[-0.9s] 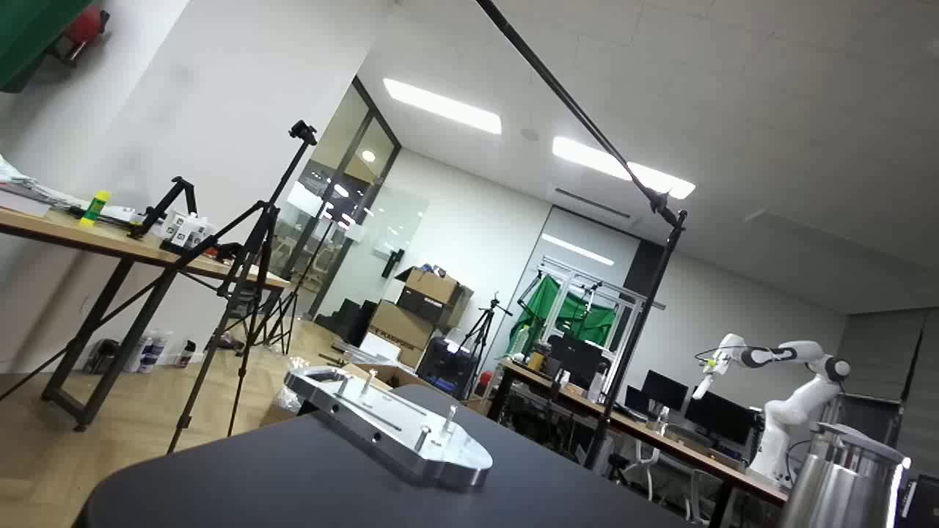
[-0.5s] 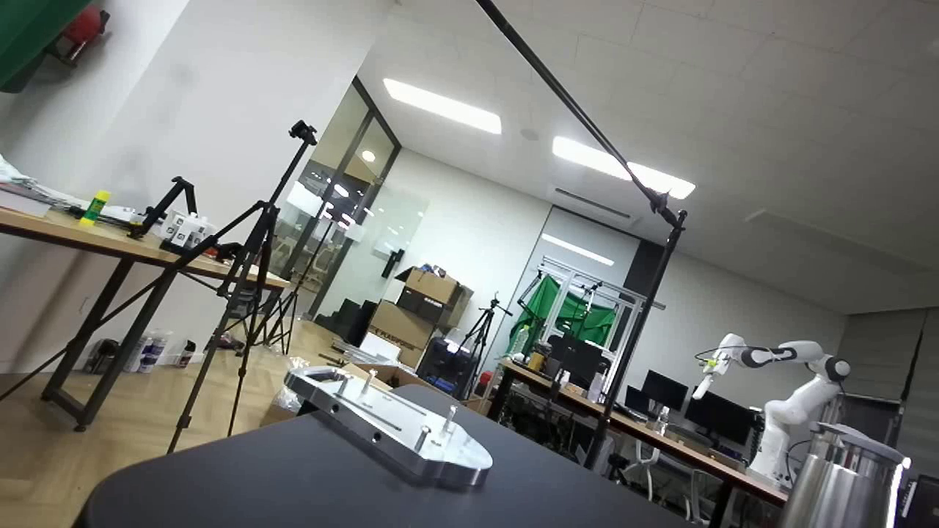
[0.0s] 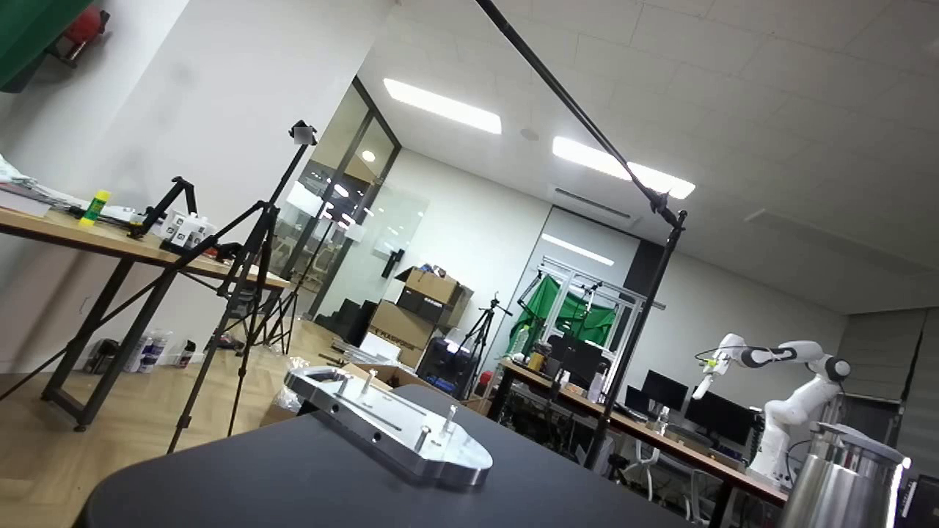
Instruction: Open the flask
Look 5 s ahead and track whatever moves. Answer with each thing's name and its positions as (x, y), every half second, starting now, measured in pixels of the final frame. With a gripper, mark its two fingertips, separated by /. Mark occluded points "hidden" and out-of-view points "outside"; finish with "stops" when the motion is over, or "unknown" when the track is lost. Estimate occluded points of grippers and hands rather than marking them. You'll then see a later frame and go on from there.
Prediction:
gripper: outside outside outside outside (923, 317)/(922, 317) (920, 316)/(919, 316) (903, 339)/(903, 339) (881, 398)/(880, 397) (861, 427)/(861, 427) (837, 427)/(836, 427) (835, 427)/(834, 427)

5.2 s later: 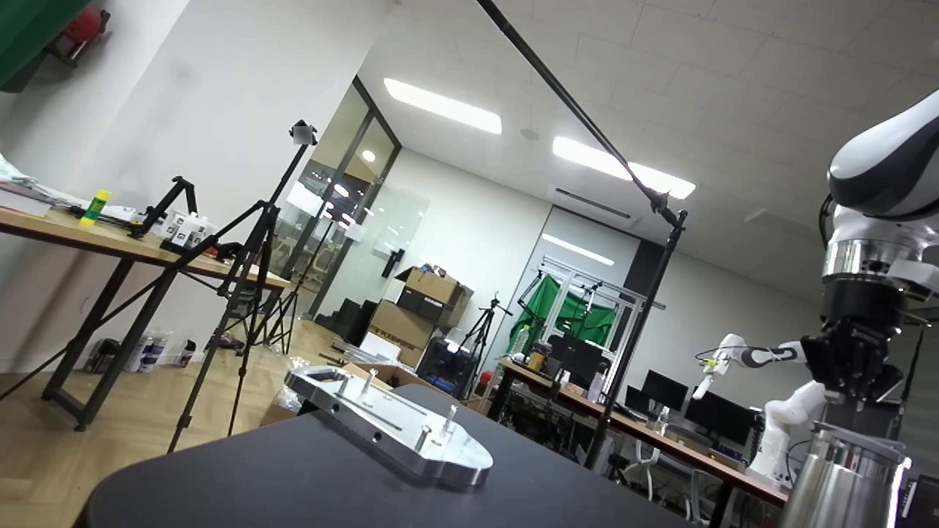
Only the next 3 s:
gripper: (835, 429)/(834, 429) (836, 427)/(835, 427) (832, 418)/(831, 418) (843, 358)/(842, 357) (931, 307)/(907, 293) outside outside

